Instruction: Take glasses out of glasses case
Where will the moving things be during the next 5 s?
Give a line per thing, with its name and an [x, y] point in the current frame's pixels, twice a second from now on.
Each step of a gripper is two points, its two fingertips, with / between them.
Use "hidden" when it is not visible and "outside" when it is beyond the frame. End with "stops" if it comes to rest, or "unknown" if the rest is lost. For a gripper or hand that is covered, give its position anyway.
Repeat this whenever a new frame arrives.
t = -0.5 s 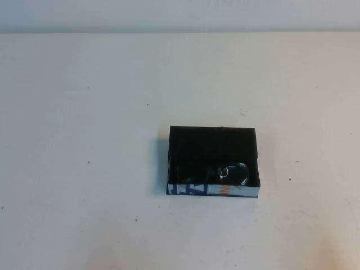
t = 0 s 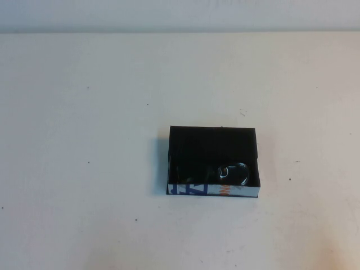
robot's right gripper: outside outside outside outside outside [321, 151]/[321, 151] [262, 142]/[262, 142] [226, 165]/[226, 161] [212, 173]/[215, 159] [212, 178]/[215, 164] [211, 182]/[214, 167]

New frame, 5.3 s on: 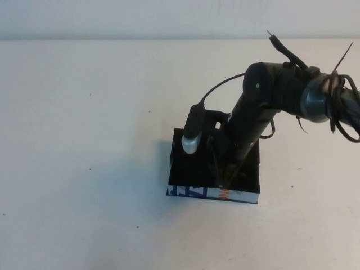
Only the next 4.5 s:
black-framed glasses: [215, 176] [221, 135] [294, 164] [315, 191] [314, 196] [312, 196] stops
black glasses case with printed side: [214, 167] [212, 160] stops
robot's right gripper: [212, 178]/[213, 174] [210, 139]/[212, 137] [298, 139]/[302, 139] [317, 197]/[321, 197] [311, 193]/[325, 194] outside outside outside outside outside

